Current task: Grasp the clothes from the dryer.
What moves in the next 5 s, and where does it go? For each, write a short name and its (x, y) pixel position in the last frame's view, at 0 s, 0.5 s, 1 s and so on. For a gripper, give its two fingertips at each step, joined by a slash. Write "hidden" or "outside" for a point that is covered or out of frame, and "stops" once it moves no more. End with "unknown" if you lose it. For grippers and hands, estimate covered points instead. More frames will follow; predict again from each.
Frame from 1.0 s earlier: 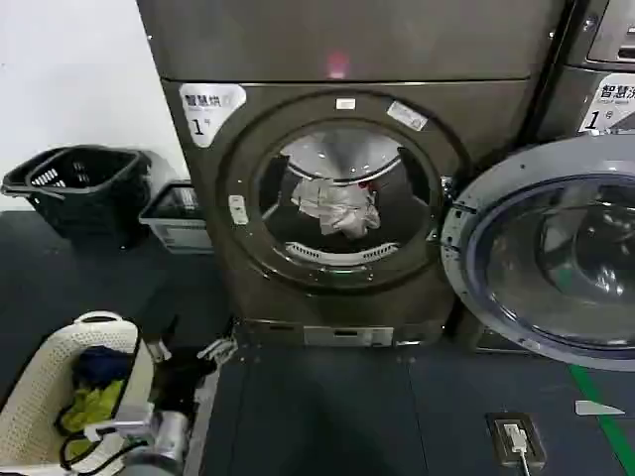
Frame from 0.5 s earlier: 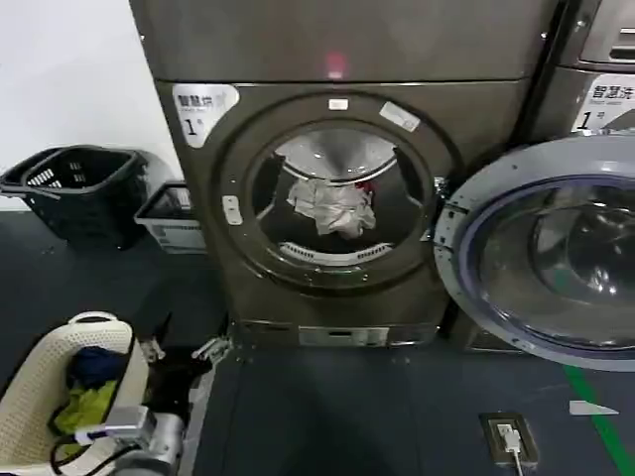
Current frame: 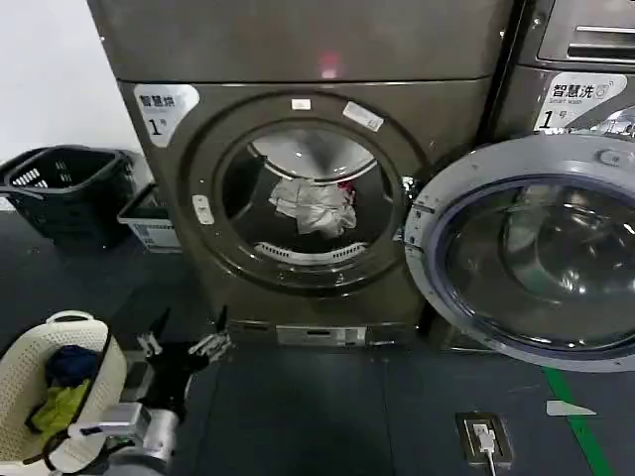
light grey garment: (314, 206) (298, 206) (289, 207) (288, 211) (284, 222) (281, 234) (279, 250) (275, 270) (268, 290) (265, 303) (261, 317)
black two-finger gripper: (169, 308)/(225, 305) (172, 304)/(228, 303) (173, 300)/(230, 299) (186, 297)/(241, 298) (191, 296)/(245, 297) (194, 295)/(249, 297) (192, 296)/(248, 298) (190, 297)/(247, 299) (194, 294)/(251, 297) (203, 284)/(259, 288) (212, 275)/(266, 279)

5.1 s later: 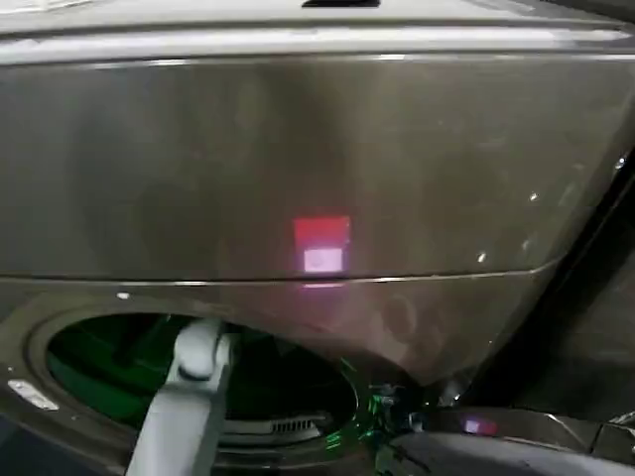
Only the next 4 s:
black two-finger gripper: (213, 273)/(268, 278) (220, 271)/(270, 276) (222, 285)/(270, 291) (226, 298)/(270, 305) (238, 307)/(270, 313) (248, 302)/(255, 304) (239, 275)/(246, 277) (236, 262)/(243, 264) (237, 264)/(244, 266)

